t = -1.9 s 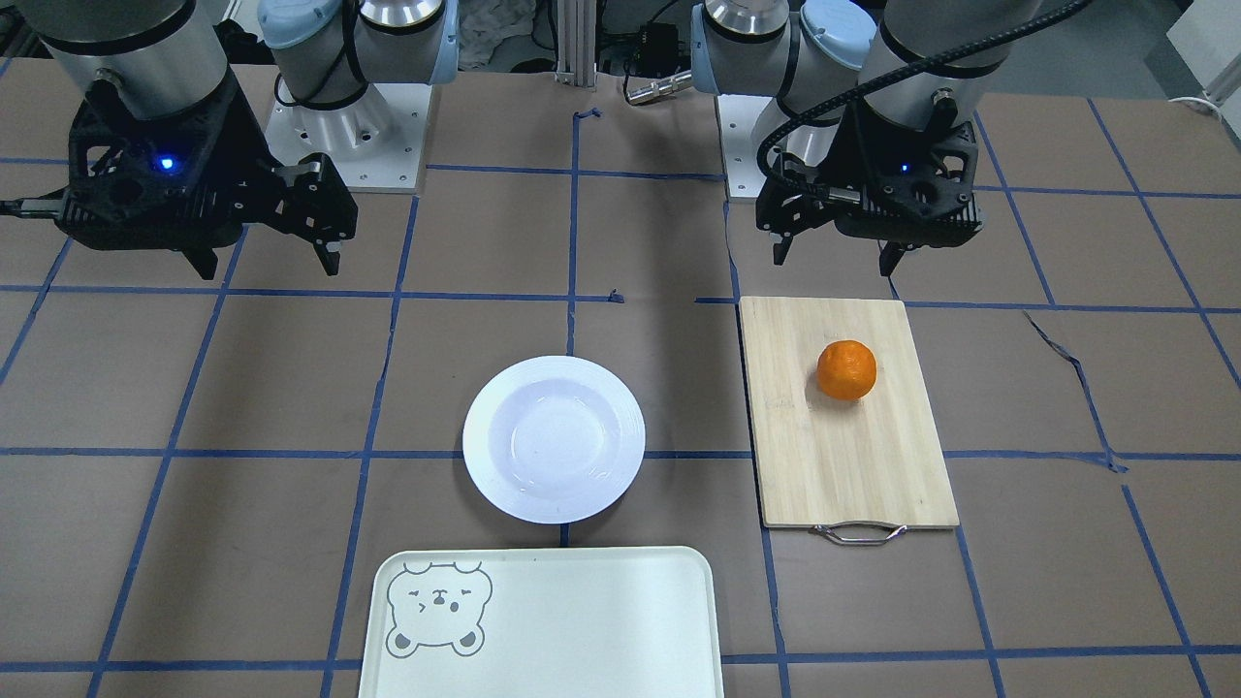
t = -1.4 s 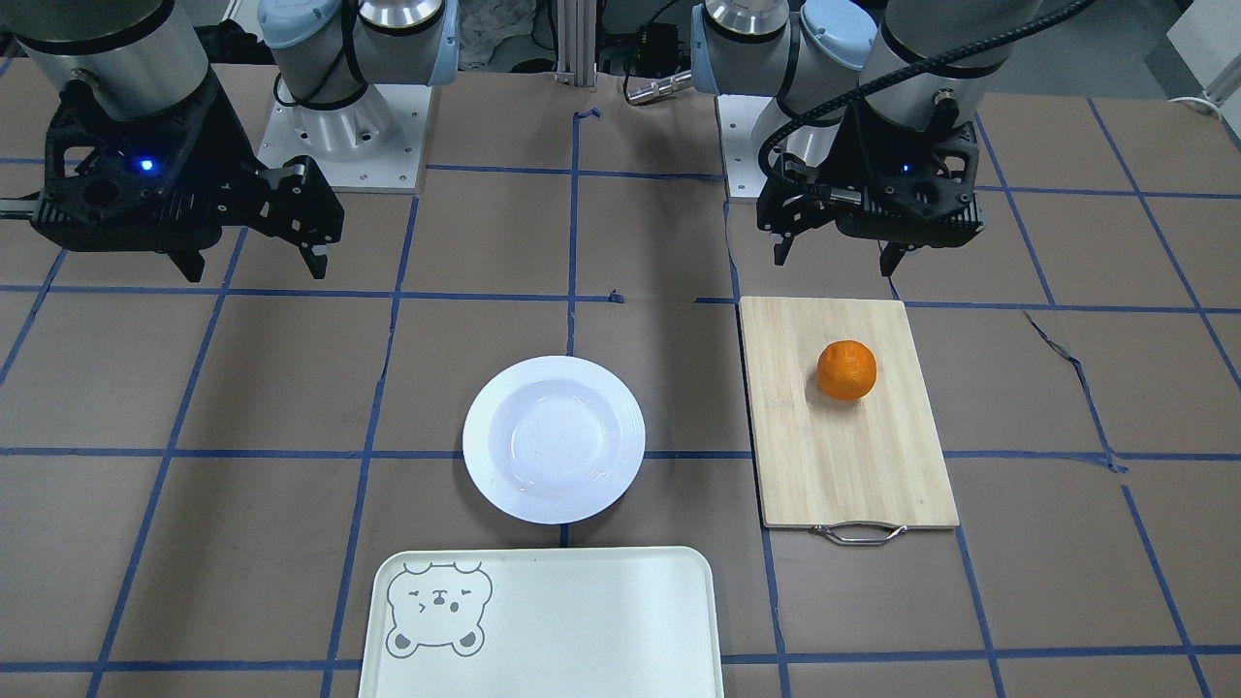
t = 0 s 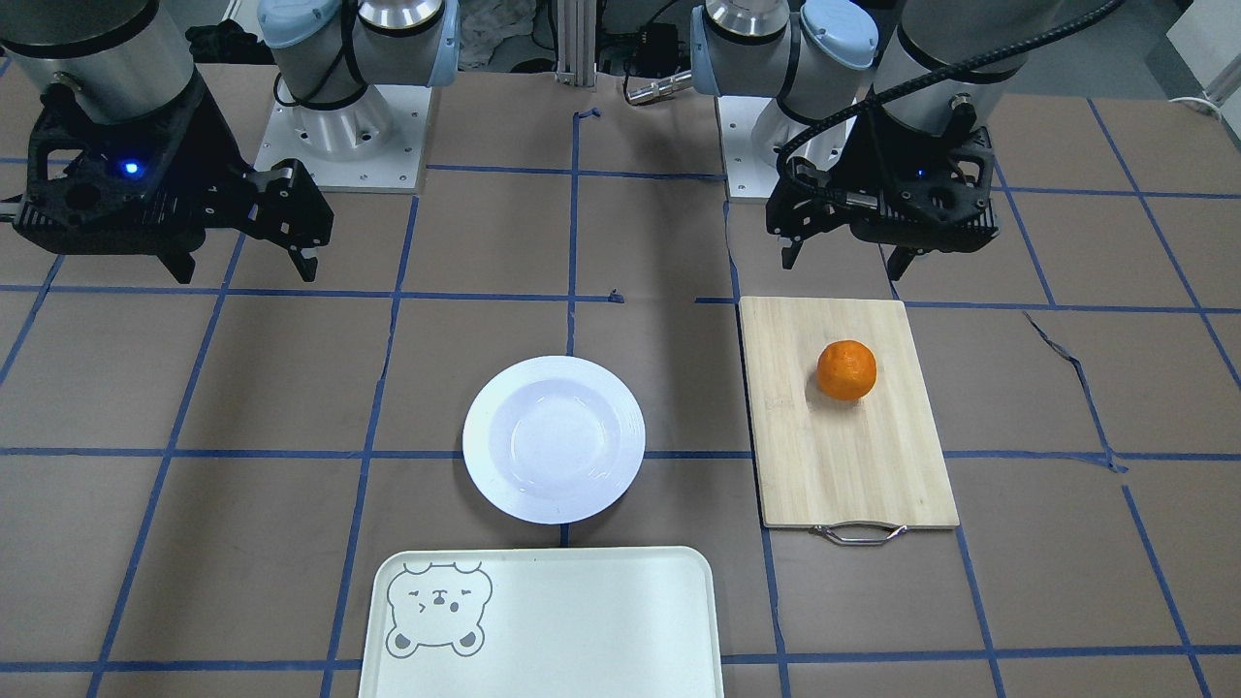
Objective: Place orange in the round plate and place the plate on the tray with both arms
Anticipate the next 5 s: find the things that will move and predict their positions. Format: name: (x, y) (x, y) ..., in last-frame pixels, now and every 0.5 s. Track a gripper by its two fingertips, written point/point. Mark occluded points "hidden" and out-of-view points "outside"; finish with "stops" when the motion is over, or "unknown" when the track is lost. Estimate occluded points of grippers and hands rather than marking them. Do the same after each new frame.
orange: (845, 370) (845, 370) (845, 370) (844, 371) (838, 372) (778, 381) (686, 395) (594, 409) (562, 419) (538, 428) (538, 427)
robot's left gripper: (888, 280)/(793, 271) (886, 318)/(801, 311) (892, 342)/(820, 331) (881, 367)/(815, 357) (864, 372)/(804, 360) (866, 387)/(815, 381) (773, 399)/(721, 402) (614, 405)/(563, 412) (575, 410)/(525, 417) (602, 405)/(533, 413) (743, 328)/(659, 329)
robot's right gripper: (307, 272)/(195, 273) (307, 272)/(195, 273) (308, 272)/(195, 273) (308, 272)/(196, 273) (308, 272)/(195, 273) (308, 272)/(196, 273) (308, 271)/(196, 273) (308, 271)/(196, 273) (309, 271)/(197, 273) (315, 277)/(205, 280) (357, 319)/(269, 332)

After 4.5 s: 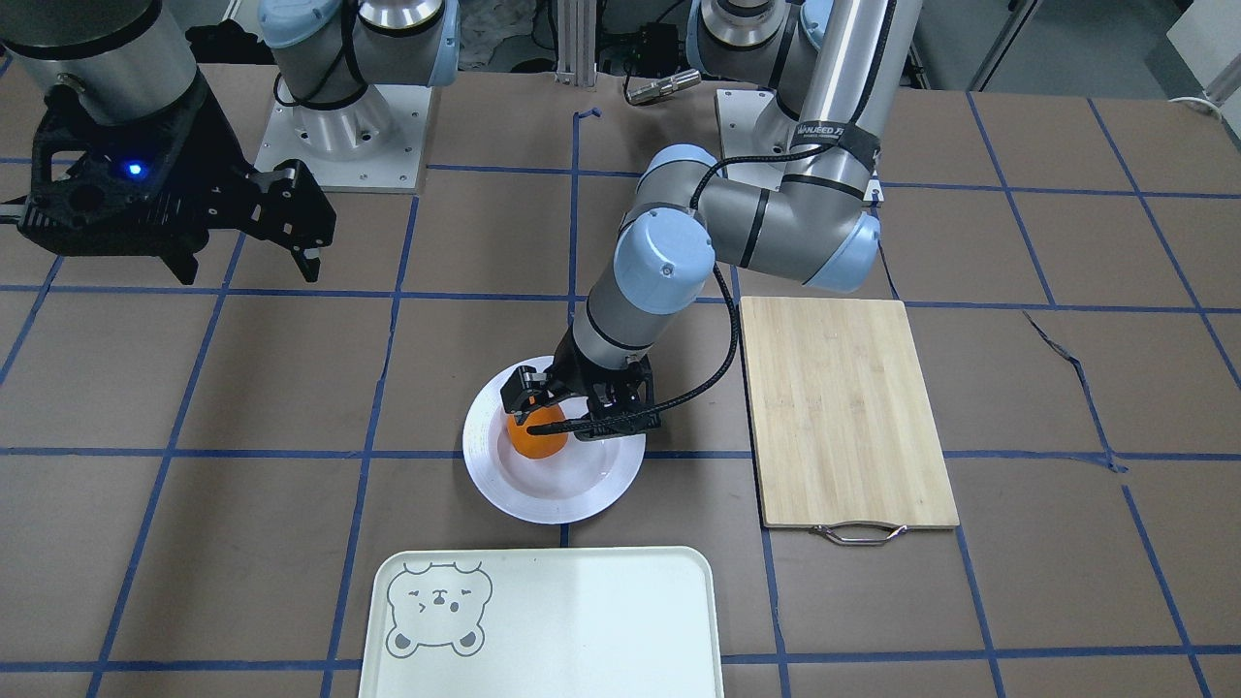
robot's left gripper: (605, 404)/(535, 412) (748, 326)/(663, 326) (847, 256)/(753, 252) (859, 274)/(764, 270) stops
robot's right gripper: (315, 277)/(206, 281) (359, 322)/(272, 334) (447, 386)/(386, 400) (484, 411)/(434, 423) (508, 412)/(459, 423) (512, 413)/(462, 423) (509, 415)/(461, 424) (509, 417)/(469, 422) (512, 419)/(474, 422) (521, 419)/(485, 422) (519, 419)/(494, 421)

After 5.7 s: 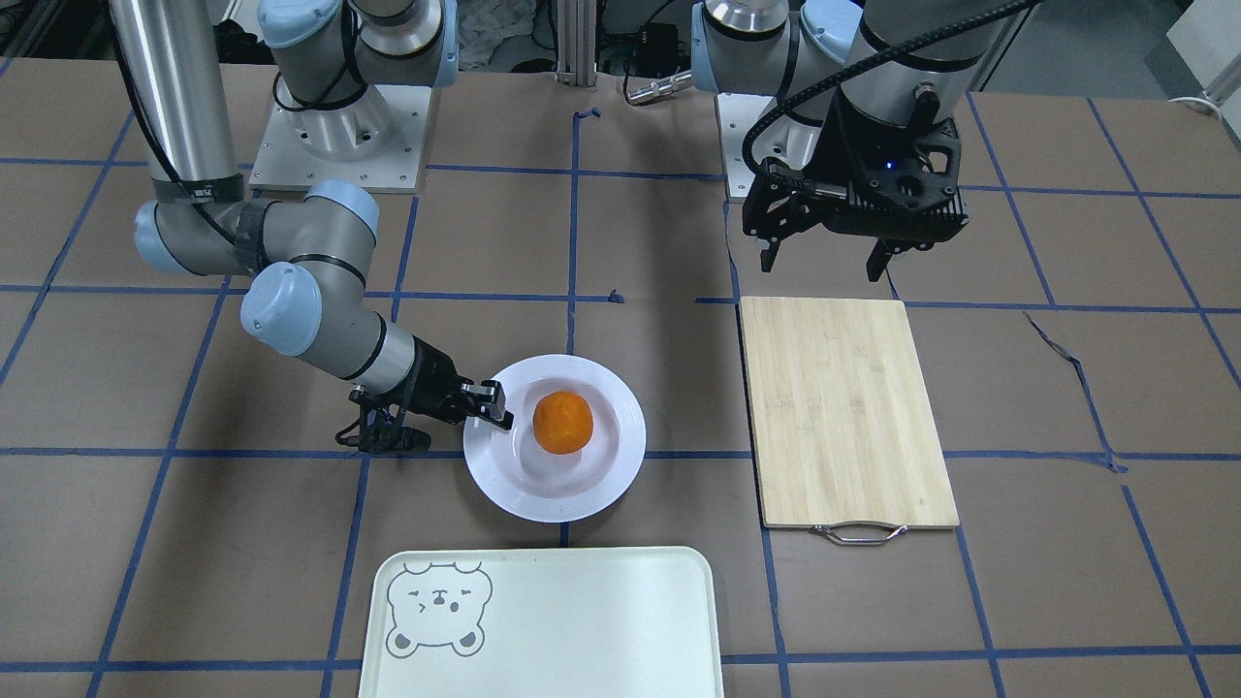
orange: (562, 421) (566, 415) (564, 434) (562, 507) (560, 608) (559, 624) (559, 641) stops
white round plate: (555, 438) (555, 438) (552, 456) (546, 526) (540, 621) (544, 632) (548, 644) stops
robot's right gripper: (509, 421)/(502, 422) (508, 422)/(503, 422) (505, 433)/(501, 433) (492, 491)/(488, 490) (485, 616)/(480, 614) (488, 623)/(483, 621) (486, 632)/(454, 622) (400, 624)/(324, 619) (301, 412)/(196, 413) (349, 260)/(240, 266) (342, 252)/(232, 257)

